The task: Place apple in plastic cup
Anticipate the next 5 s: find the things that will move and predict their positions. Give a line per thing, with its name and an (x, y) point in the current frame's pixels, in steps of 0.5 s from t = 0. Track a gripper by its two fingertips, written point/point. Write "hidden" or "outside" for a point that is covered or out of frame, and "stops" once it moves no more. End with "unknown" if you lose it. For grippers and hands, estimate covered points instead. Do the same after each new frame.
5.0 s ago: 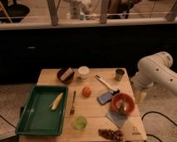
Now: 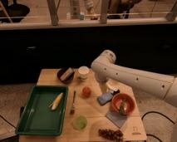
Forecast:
red apple: (87, 92) (86, 92) (86, 92) (85, 93) (85, 93) (85, 93) (84, 94) (84, 94) (83, 94) stops
robot's right gripper: (104, 93)/(97, 77) (102, 93)/(94, 77) (100, 93)/(91, 77) (98, 93)/(89, 78) (97, 93)/(87, 80) (97, 94)/(85, 82) (97, 96)/(85, 84) (97, 97)/(86, 85) (96, 97)/(87, 87) (94, 94)/(91, 91) (94, 91)/(93, 90)

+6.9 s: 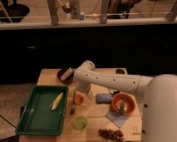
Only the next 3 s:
red apple: (79, 99) (80, 100) (81, 100) (82, 99) (84, 99) (86, 100) (86, 104)
robot's right gripper: (91, 100)/(75, 93) (89, 103)/(73, 97) (85, 103)/(77, 100) (82, 101)/(81, 100) (86, 100)/(85, 99) (86, 101)/(85, 101) (84, 104)/(83, 104)

